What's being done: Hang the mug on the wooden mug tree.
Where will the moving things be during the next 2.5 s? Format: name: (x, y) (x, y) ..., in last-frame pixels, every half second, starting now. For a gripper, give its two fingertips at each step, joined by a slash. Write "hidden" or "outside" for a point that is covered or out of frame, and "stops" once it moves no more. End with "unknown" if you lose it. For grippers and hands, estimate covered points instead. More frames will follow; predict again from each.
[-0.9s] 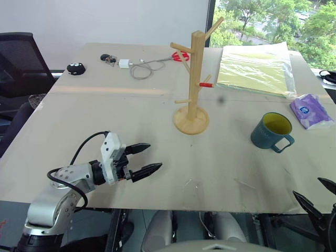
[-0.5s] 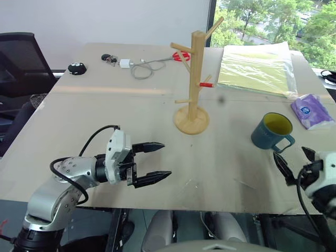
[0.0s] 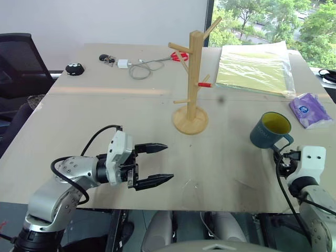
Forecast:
teal mug with yellow interior: (271, 131) (271, 130) (270, 129) (247, 118) (208, 107) (189, 105)
left gripper: (168, 146)/(174, 175) (169, 146)/(174, 176) (165, 136)/(173, 164) (155, 129)/(164, 155) (143, 133)/(152, 159) (139, 134)/(148, 159)
right gripper: (274, 147)/(291, 148) (278, 143)/(287, 143) (283, 134)/(288, 133) (264, 114)/(268, 112) (222, 96)/(225, 93) (200, 89)/(206, 83)

